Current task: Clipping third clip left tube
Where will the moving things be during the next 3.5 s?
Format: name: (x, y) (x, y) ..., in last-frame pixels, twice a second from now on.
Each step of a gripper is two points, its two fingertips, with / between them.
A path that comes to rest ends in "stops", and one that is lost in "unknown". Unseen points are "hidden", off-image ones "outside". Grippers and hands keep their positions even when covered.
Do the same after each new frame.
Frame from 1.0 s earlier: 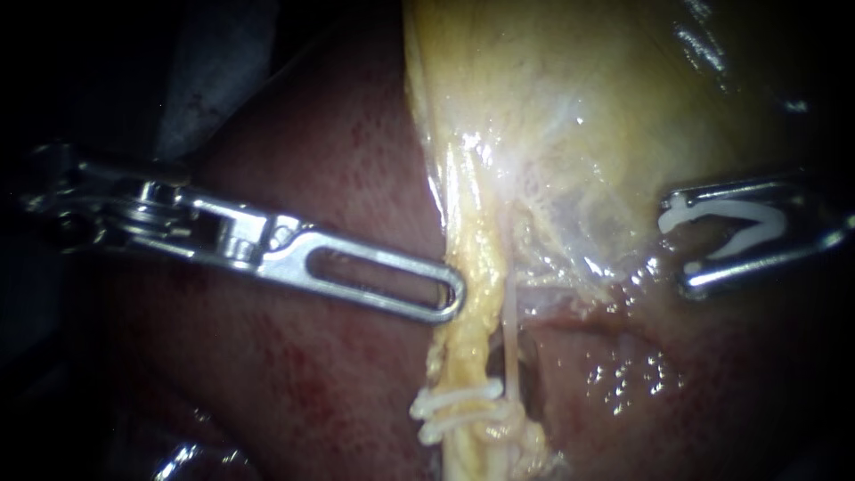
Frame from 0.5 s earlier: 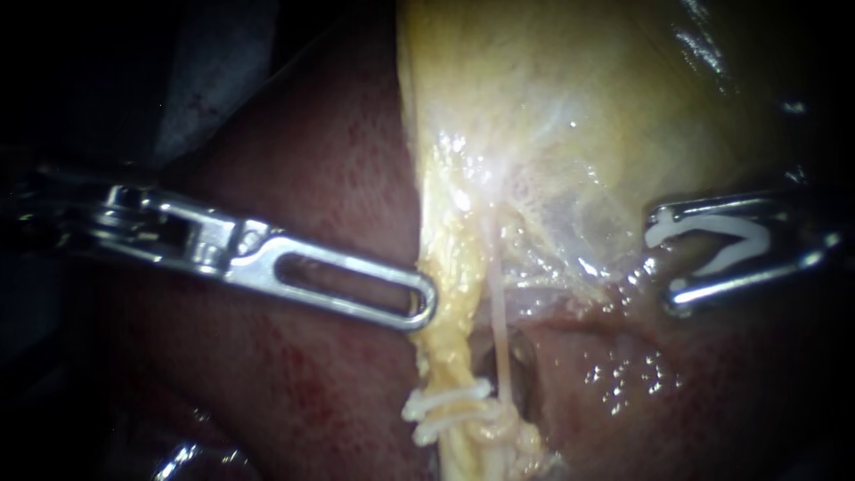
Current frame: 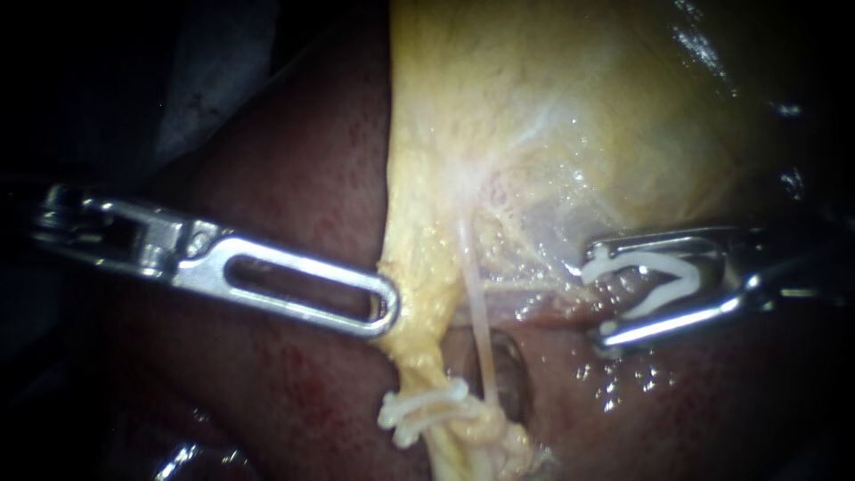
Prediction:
white surgical clip: (641, 291) (526, 363) (457, 377) (421, 378) (413, 376) (416, 370) (417, 358) (417, 358)
right gripper: (588, 250)/(601, 342) (480, 326)/(478, 413) (440, 335)/(405, 425) (382, 344)/(372, 424) (369, 342)/(366, 417) (369, 339)/(367, 402) (363, 353)/(363, 378) (363, 354)/(363, 379)

